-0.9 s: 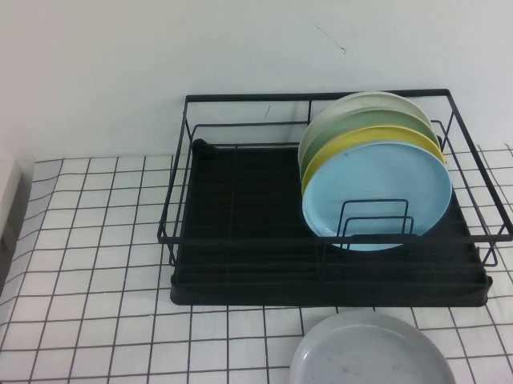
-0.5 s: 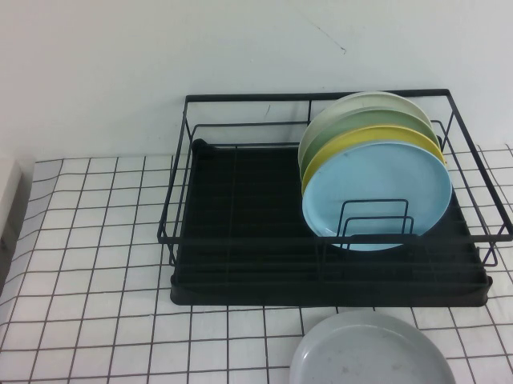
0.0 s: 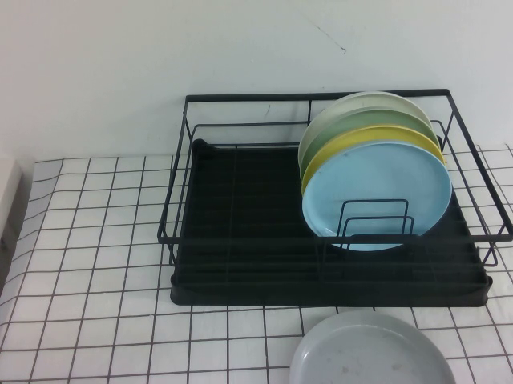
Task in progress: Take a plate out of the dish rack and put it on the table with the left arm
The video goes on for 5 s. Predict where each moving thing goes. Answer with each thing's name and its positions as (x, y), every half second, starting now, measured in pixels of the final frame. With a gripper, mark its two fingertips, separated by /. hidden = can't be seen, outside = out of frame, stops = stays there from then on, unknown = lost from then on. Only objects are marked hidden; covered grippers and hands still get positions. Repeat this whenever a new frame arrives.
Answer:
robot's left gripper: outside outside outside outside (4, 359)/(4, 359) (28, 344)/(28, 344) (118, 227)/(118, 227) (285, 151)/(285, 151) (342, 134)/(351, 156) (345, 145)/(354, 165) (350, 156)/(354, 164)

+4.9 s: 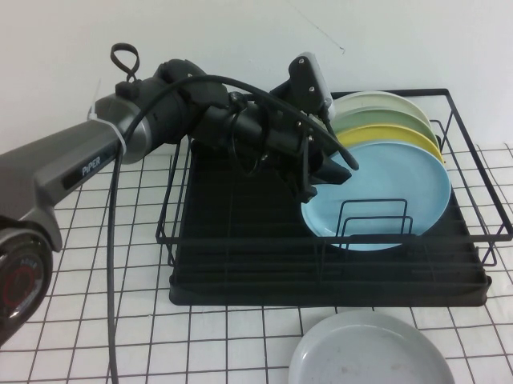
light blue plate: (377, 195) (388, 168) (401, 149) (395, 276) (382, 367) (375, 375) (372, 382) stops
robot's left gripper: (349, 154)/(357, 170) (361, 125)/(365, 132) (370, 55)/(374, 60) (371, 264)/(376, 268) (346, 314)/(351, 318) (338, 309)/(359, 324) (326, 244)/(357, 274) (272, 260)/(273, 261) (239, 312)/(239, 313) (105, 300)/(106, 300) outside

